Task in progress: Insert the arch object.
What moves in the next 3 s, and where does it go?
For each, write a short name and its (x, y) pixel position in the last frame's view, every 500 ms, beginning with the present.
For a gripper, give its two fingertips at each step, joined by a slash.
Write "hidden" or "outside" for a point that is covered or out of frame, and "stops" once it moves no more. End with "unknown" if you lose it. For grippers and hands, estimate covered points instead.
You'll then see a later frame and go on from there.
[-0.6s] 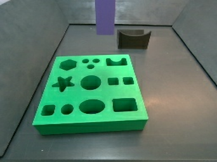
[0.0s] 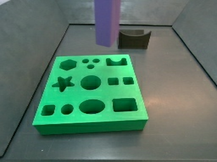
purple arch block: (107, 17) (114, 23) (115, 30) (116, 37) (118, 39) (120, 41) (121, 42)
robot gripper: outside (126, 9)/(111, 6) (122, 20)/(114, 15) (118, 33)/(117, 26) (120, 36)/(119, 29) (121, 39)/(120, 32) (122, 41)/(121, 33)

